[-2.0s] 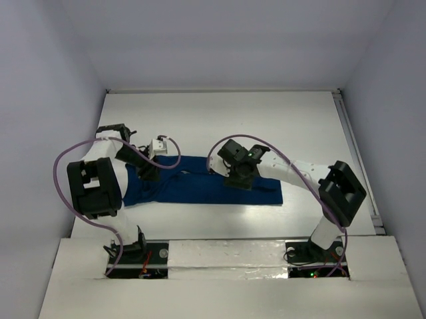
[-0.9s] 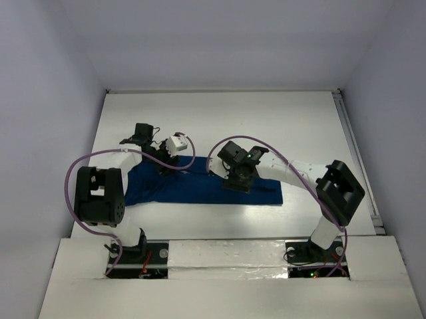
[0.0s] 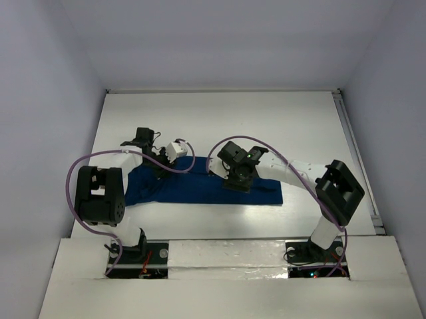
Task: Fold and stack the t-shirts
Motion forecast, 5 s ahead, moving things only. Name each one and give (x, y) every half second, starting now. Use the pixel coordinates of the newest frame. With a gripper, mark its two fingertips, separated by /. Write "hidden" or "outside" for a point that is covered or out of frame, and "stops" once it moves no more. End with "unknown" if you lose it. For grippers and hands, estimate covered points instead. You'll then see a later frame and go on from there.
left gripper: (157, 178)/(159, 179) (155, 178)/(158, 181) (155, 179)/(162, 185) (159, 179)/(161, 180) (157, 178)/(162, 181) (157, 174)/(163, 178) (158, 176)/(161, 178) (157, 178)/(159, 179) (155, 179)/(157, 181) (150, 193)/(152, 194) (151, 194)/(153, 195)
right gripper: (222, 188)/(250, 193) (222, 188)/(249, 193) (222, 188)/(249, 193) (221, 188)/(248, 193) (221, 188)/(248, 194) (221, 189)/(248, 195) (221, 189)/(248, 195) (221, 189)/(249, 195) (222, 189)/(249, 195) (224, 185)/(252, 191) (236, 181)/(262, 188)

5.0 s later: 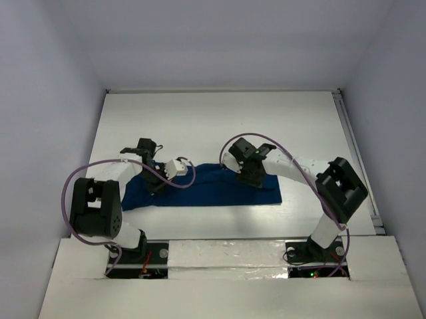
right gripper: (236, 181)/(262, 188) (241, 190)/(267, 195) (242, 192)/(269, 197) (240, 187)/(266, 193) (240, 187)/(265, 192) (240, 186)/(265, 190) (242, 185)/(267, 189) (242, 187)/(268, 192) (244, 187)/(270, 191) (248, 191)/(274, 194) (247, 193)/(273, 196)

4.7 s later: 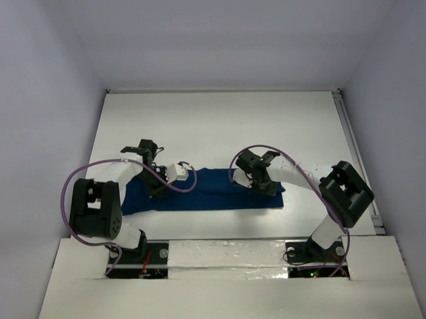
dark blue t-shirt: (198, 189) (199, 187) (199, 184) (200, 181) (201, 178) (202, 175) (203, 172) (204, 170) (205, 167) stops
left gripper: (150, 196)/(152, 197) (152, 185)/(155, 187) (155, 175)/(157, 176) (158, 164)/(160, 165) (160, 153)/(163, 154) (163, 143)/(166, 144) (166, 132)/(168, 133) (168, 121)/(171, 122) (171, 111)/(174, 111) (172, 106)/(175, 107) (172, 106)/(175, 107)
right gripper: (250, 193)/(276, 196) (245, 193)/(271, 197) (241, 194)/(267, 197) (236, 195)/(262, 197) (232, 195)/(258, 198) (227, 196)/(253, 198) (223, 196)/(249, 199) (218, 197)/(244, 199) (214, 198)/(240, 200) (213, 196)/(238, 198) (216, 193)/(240, 195)

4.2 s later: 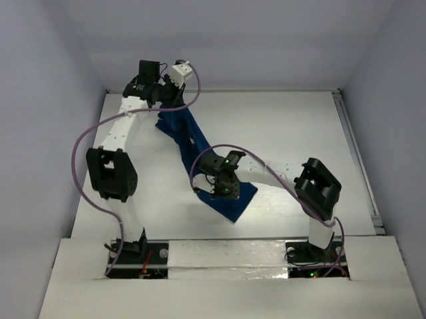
right gripper: (212, 198)/(238, 200) (214, 195)/(239, 197) (217, 191)/(241, 193) (220, 188)/(242, 190) (222, 185)/(244, 186) (225, 182)/(245, 183) (227, 178)/(247, 180) (230, 175)/(248, 176) (233, 172)/(250, 173) (235, 169)/(251, 169) (238, 165)/(253, 166)

